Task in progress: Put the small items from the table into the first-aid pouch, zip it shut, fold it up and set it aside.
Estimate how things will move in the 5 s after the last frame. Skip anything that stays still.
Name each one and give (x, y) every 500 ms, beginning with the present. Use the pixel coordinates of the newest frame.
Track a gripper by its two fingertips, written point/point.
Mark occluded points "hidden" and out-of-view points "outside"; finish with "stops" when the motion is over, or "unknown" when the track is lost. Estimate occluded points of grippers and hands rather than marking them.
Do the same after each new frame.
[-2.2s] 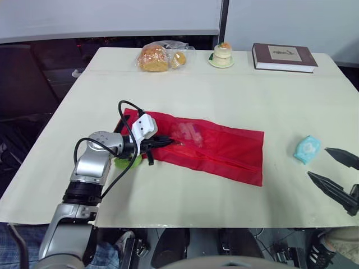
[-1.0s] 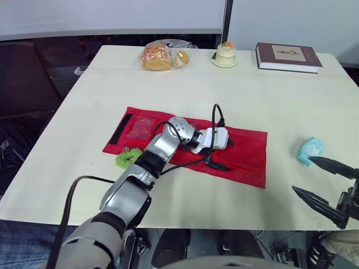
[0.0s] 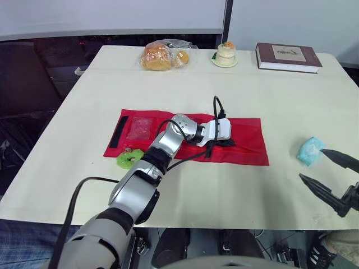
light blue packet: (310, 151) (310, 151) (310, 151) (310, 151) (310, 151) (310, 151) (310, 151) (311, 151) (312, 151) (311, 149) (276, 154)
left gripper: (235, 143)/(235, 145) (236, 141)/(235, 144) (237, 138)/(237, 149) (237, 134)/(238, 157) (235, 135)/(236, 149) (236, 136)/(236, 138) (237, 135)/(237, 137) (239, 134)/(239, 136) (239, 133)/(239, 135) (240, 132)/(240, 133) (241, 131)/(241, 132)
right gripper: (298, 174)/(320, 150) (317, 165)/(344, 145) (329, 162)/(358, 147) (321, 172)/(346, 156) (310, 185)/(329, 160) (319, 181)/(341, 159) (343, 172)/(358, 157) (343, 166)/(351, 155) (308, 157)/(332, 151) (310, 154)/(315, 152) (279, 161)/(286, 157)

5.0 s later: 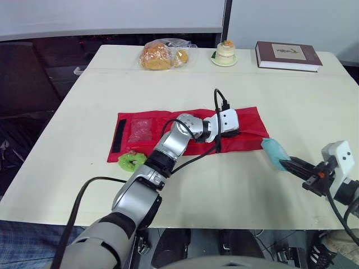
red first-aid pouch: (189, 133) (199, 137) (202, 138) (204, 139) (202, 139) (214, 138) (263, 140) (263, 140) (267, 140) (273, 140) (274, 140)
light blue packet: (276, 154) (255, 141) (256, 138) (256, 135) hidden hidden hidden hidden hidden hidden hidden
left gripper: (241, 131)/(241, 132) (252, 138)/(252, 141) (256, 138)/(256, 140) (254, 135)/(254, 142) (223, 127)/(225, 151) (194, 135)/(194, 163) (188, 137)/(190, 165) (175, 145)/(185, 157) (198, 146)/(200, 144) (205, 140)/(206, 138) (206, 142)/(208, 141)
right gripper: (279, 161)/(286, 157) (256, 145)/(261, 142) (261, 150)/(273, 144) (266, 154)/(284, 147) (269, 154)/(286, 152) (287, 148)/(290, 146) (328, 146)/(332, 143) (300, 154)/(320, 136) (279, 163)/(292, 139) (274, 163)/(287, 136) (267, 162)/(280, 136)

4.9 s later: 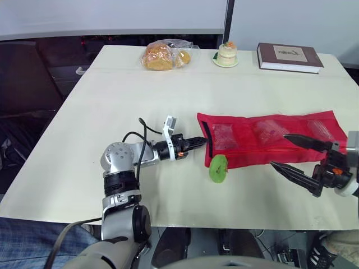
red first-aid pouch: (274, 140) (275, 141) (277, 141) (280, 141) (277, 141) (275, 141) (275, 141) (275, 140) (274, 140) (270, 138) (267, 136)
right gripper: (269, 162)/(283, 136) (256, 163)/(269, 137) (256, 161)/(269, 136) (255, 160)/(269, 134) (228, 181)/(236, 154) (221, 186)/(228, 159) (245, 168)/(256, 143) (260, 158)/(275, 134) (254, 159)/(269, 134) (230, 172)/(240, 145) (208, 192)/(211, 163)

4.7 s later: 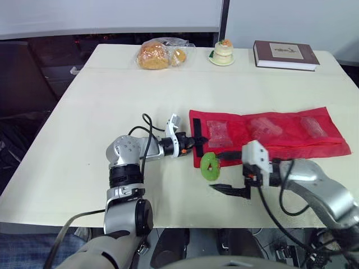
red first-aid pouch: (268, 137) (266, 136) (263, 136) (235, 136) (217, 130) (213, 127) (217, 125) (215, 125) (210, 126) (206, 126) (215, 127)
left gripper: (208, 141)/(209, 140) (206, 140)/(207, 139) (203, 141)/(204, 140) (178, 144)/(179, 143) (158, 135)/(160, 134) (148, 119)/(154, 126) (161, 111)/(167, 132) (179, 119)/(179, 147) (179, 118)/(179, 145) stops
right gripper: (209, 185)/(215, 156) (210, 188)/(211, 164) (219, 157)/(222, 152) (286, 136)/(289, 134) (311, 137)/(315, 135) (292, 148)/(316, 150) (276, 151)/(297, 153) (273, 143)/(293, 148) (271, 141)/(284, 143) (270, 139)/(274, 139) (286, 141)/(289, 141)

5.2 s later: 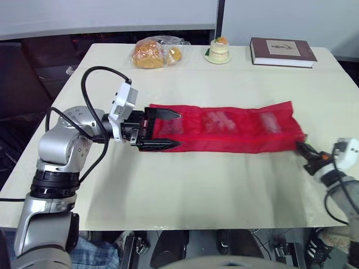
red first-aid pouch: (223, 128) (236, 127) (229, 129) (223, 132) (219, 132) (214, 132) (198, 142) (205, 141) (213, 140) (220, 140) (223, 140)
left gripper: (181, 116)/(181, 143) (182, 110)/(183, 137) (176, 119)/(179, 135) (171, 128)/(174, 132) (173, 135)/(176, 132) (176, 137)/(177, 136) (161, 143)/(163, 142) (181, 143)/(182, 142) (200, 143)/(202, 142) (220, 142)/(222, 141) (231, 144)/(233, 143)
right gripper: (295, 142)/(298, 141) (293, 120)/(297, 119) (278, 130)/(284, 117) (262, 139)/(270, 116) (252, 144)/(262, 114) (250, 144)/(260, 114) (251, 147)/(261, 119) (264, 150)/(273, 127) (276, 152)/(285, 135) (288, 155)/(297, 143) (295, 164)/(307, 148)

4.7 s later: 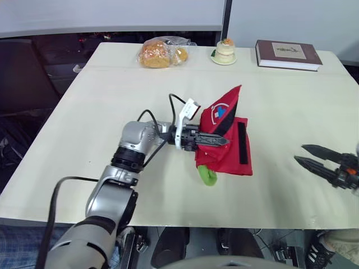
red first-aid pouch: (223, 140) (223, 140) (223, 141) (222, 141) (222, 141) (222, 142) (223, 143) (222, 143) (220, 143) (222, 144) (225, 126)
left gripper: (228, 142)/(229, 141) (234, 144)/(236, 144) (238, 141)/(240, 140) (241, 120)/(240, 126) (245, 123)/(242, 132) (249, 147)/(247, 152) (252, 171)/(251, 173) (233, 129)/(233, 131) (208, 99)/(209, 101) (173, 115)/(177, 141) (167, 103)/(178, 128)
right gripper: (293, 156)/(301, 146) (296, 168)/(310, 149) (296, 171)/(312, 149) (295, 170)/(311, 148) (294, 171)/(310, 148) (293, 171)/(309, 149) (292, 172)/(308, 150) (291, 172)/(307, 149) (282, 157)/(299, 139) (237, 156)/(248, 146) (237, 132)/(240, 134)

